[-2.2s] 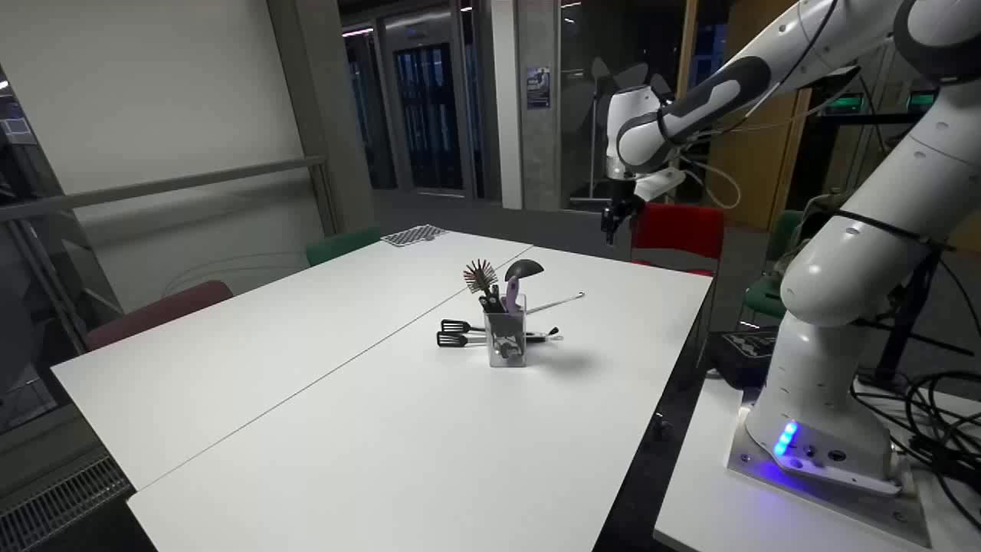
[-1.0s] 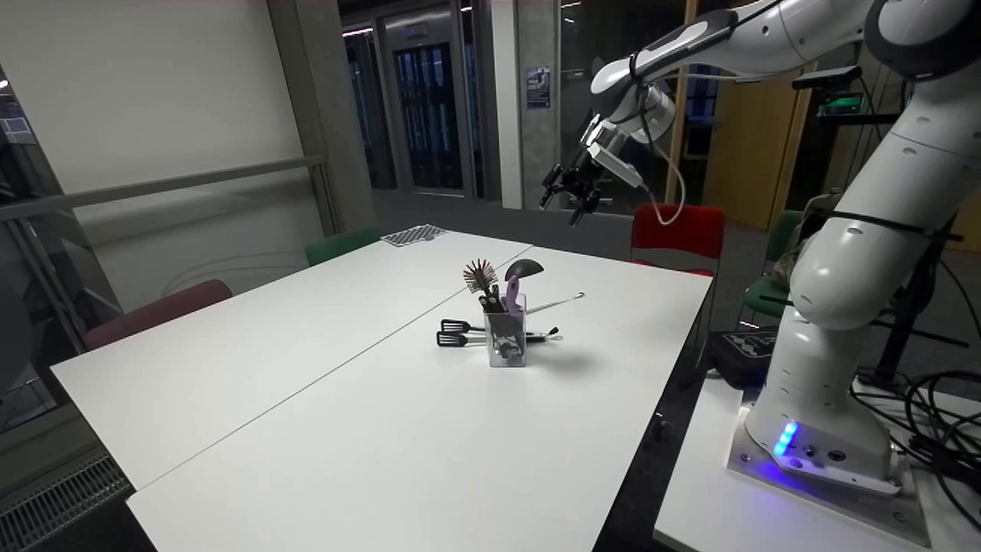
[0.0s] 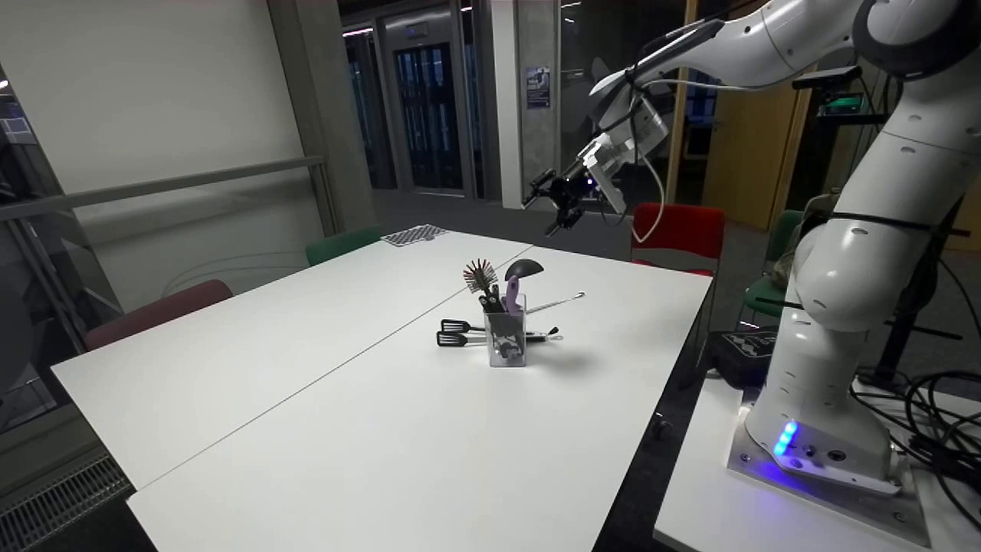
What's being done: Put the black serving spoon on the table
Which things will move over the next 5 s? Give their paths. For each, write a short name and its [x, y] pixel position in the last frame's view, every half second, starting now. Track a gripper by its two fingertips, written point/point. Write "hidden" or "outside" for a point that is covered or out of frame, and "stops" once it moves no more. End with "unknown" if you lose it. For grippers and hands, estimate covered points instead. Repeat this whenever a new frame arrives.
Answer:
black serving spoon: [512, 301] [512, 301] [512, 301] [512, 301] [512, 301] [512, 301] [512, 300] [513, 297] [515, 300] [514, 288] [517, 256]
gripper: [545, 236]/[523, 211] [519, 255]/[509, 221] [529, 260]/[529, 224] [547, 255]/[551, 219] [542, 272]/[548, 233] [544, 290]/[548, 251] [536, 276]/[541, 239] [533, 269]/[539, 234] [531, 271]/[534, 243] [528, 255]/[529, 248] [531, 230]/[532, 227]

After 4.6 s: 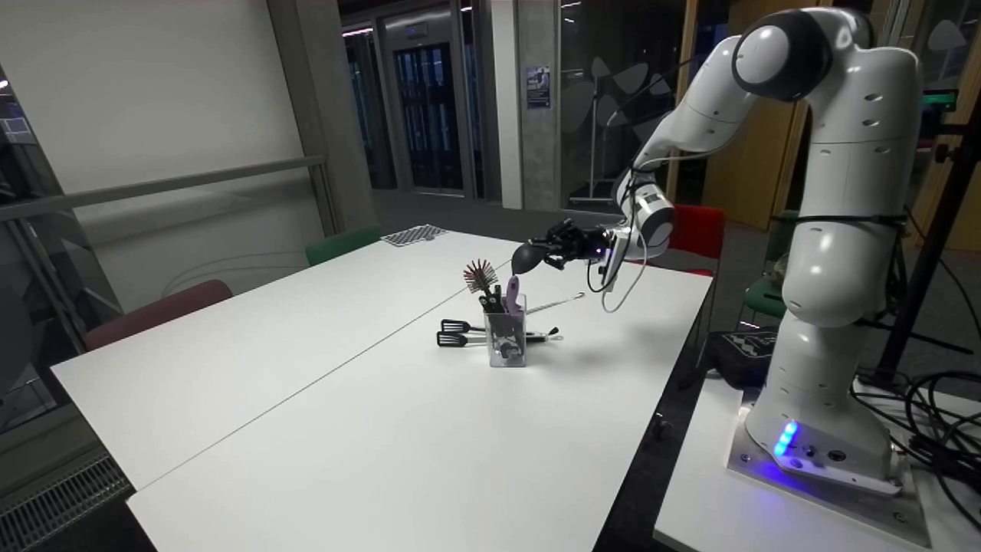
black serving spoon: [513, 285] [518, 248] [535, 214] [561, 225] [585, 247] [608, 266] [630, 285] [619, 296] [599, 304] stops
gripper: [528, 250]/[529, 247] [533, 221]/[534, 218] [545, 181]/[546, 178] [553, 213]/[552, 211] [584, 262]/[583, 261] [606, 299]/[603, 299] [604, 293]/[602, 293] [578, 279]/[575, 279] [559, 308]/[556, 308] [568, 309]/[566, 309] [568, 308]/[565, 308]

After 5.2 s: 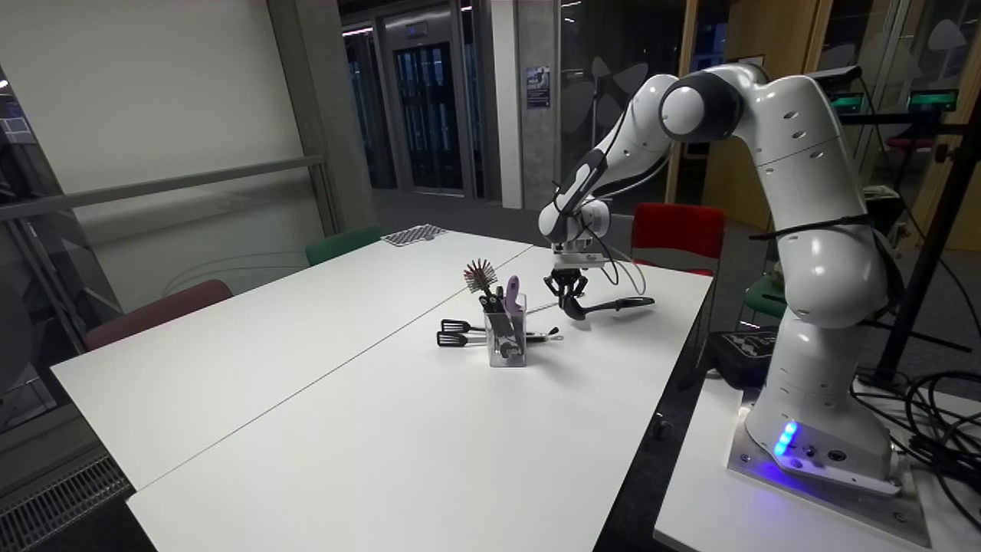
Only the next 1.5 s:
gripper: [566, 307]/[563, 308] [568, 310]/[558, 310] [568, 285]/[543, 285] [571, 251]/[544, 245]

